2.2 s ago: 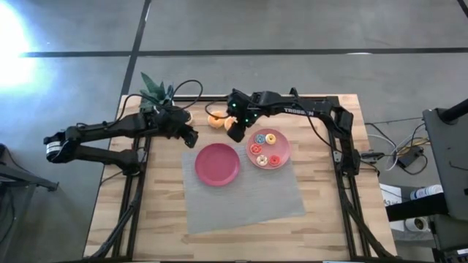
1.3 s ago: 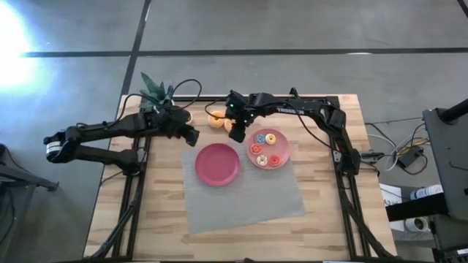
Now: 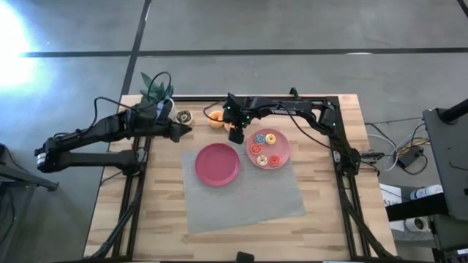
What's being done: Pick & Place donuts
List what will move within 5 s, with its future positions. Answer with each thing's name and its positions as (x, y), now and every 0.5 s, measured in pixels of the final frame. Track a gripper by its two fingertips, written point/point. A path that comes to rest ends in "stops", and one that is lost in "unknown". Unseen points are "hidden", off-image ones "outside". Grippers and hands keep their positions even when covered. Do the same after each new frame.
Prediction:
pink frosted donut: (232, 123) (232, 123) (230, 117) (228, 111) (220, 98) (211, 95) (219, 108) (219, 118) (216, 127) stops
robot's left gripper: (188, 127)/(192, 129) (188, 127)/(192, 129) (188, 127)/(192, 129) (188, 127)/(192, 129) (188, 127)/(192, 129) (189, 127)/(192, 129) (189, 128)/(193, 129) (189, 128)/(193, 129) (191, 127)/(194, 128) (195, 133)/(199, 133) (204, 117)/(205, 118)
robot's right gripper: (231, 133)/(232, 125) (233, 134)/(234, 126) (237, 131)/(237, 127) (235, 127)/(235, 127) (222, 100)/(222, 100) (211, 96)/(211, 96) (222, 109)/(222, 109) (227, 131)/(227, 131) (221, 131)/(221, 131) stops

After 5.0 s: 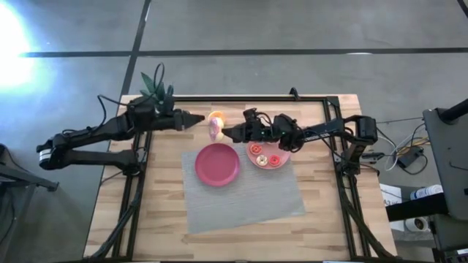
pink frosted donut: (216, 129) (219, 128) (219, 127) (219, 130) (215, 138) (209, 155) stops
robot's left gripper: (204, 117)/(205, 118) (212, 121)/(212, 122) (218, 125)/(217, 127) (220, 129)/(217, 131) (218, 132)/(218, 132) (207, 153)/(208, 153) (209, 158)/(211, 159) (203, 150)/(205, 153) (201, 133)/(203, 137) (215, 124)/(215, 129) (217, 121)/(217, 126)
robot's right gripper: (221, 130)/(221, 130) (223, 128)/(223, 128) (224, 127)/(224, 127) (224, 127)/(224, 127) (226, 135)/(227, 135) (249, 133)/(254, 132) (247, 137)/(252, 136) stops

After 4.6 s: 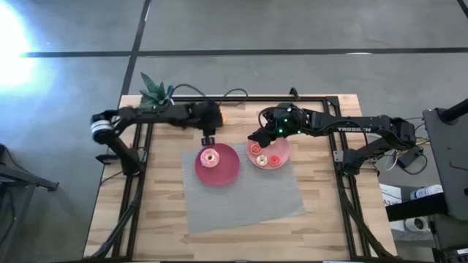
lavender striped donut: (216, 119) (216, 119) (216, 119) (216, 119) (216, 119) hidden (226, 118) (221, 133) (223, 137) (226, 138) (229, 138)
robot's left gripper: (216, 124)/(216, 129) (217, 122)/(217, 126) (212, 117)/(212, 121) (214, 113)/(214, 117) (213, 114)/(213, 118) (212, 118)/(212, 118) (227, 123)/(227, 123) (215, 132)/(215, 132) (220, 140)/(220, 140) (224, 140)/(224, 140) (228, 140)/(228, 140)
robot's right gripper: (248, 138)/(252, 135) (249, 138)/(253, 135) (249, 138)/(253, 135) (250, 139)/(254, 136) (250, 139)/(255, 136) (250, 140)/(255, 136) (248, 137)/(251, 131) (243, 123)/(243, 112) (243, 132)/(241, 121) (239, 139)/(236, 128) (237, 138)/(234, 127)

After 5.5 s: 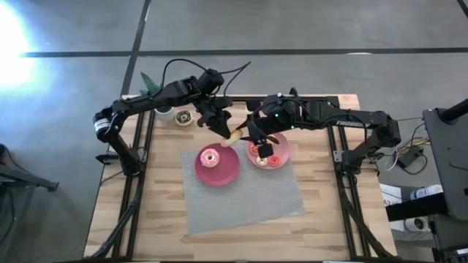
lavender striped donut: (232, 138) (234, 144) (236, 150) (229, 163) stops
robot's left gripper: (230, 138)/(230, 138) (237, 129)/(237, 130) (220, 109)/(222, 114) (201, 112)/(203, 117) (194, 117)/(196, 121) (186, 121)/(189, 125) (182, 122)/(186, 126) (187, 117)/(190, 121) (185, 120)/(187, 124) (186, 121)/(187, 124) (192, 121)/(192, 121)
robot's right gripper: (239, 139)/(237, 131) (243, 139)/(243, 138) (243, 148)/(243, 147) (232, 163)/(233, 163) (230, 155)/(233, 152) (231, 138)/(235, 131) (241, 124)/(245, 117) stops

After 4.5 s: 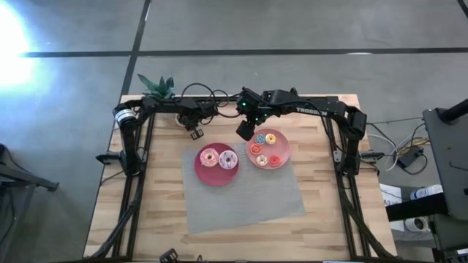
chocolate frosted donut: (184, 118) hidden hidden hidden hidden hidden hidden (218, 171) stops
robot's left gripper: (186, 121)/(187, 124) (192, 121)/(192, 121) (210, 141)/(210, 141) (216, 169)/(216, 169) (218, 178)/(218, 178) (218, 173)/(221, 178) (229, 174)/(231, 182) (219, 174)/(220, 180) (210, 169)/(209, 175) (197, 159)/(195, 164) (194, 157)/(192, 162)
robot's right gripper: (243, 127)/(247, 121) (244, 125)/(248, 118) (255, 122)/(260, 117) (266, 134)/(272, 129) (269, 142)/(275, 137) (268, 142)/(274, 136) (277, 145)/(281, 138) (293, 152)/(295, 146) (295, 159)/(294, 152) (300, 156)/(298, 151) (293, 164)/(292, 159)

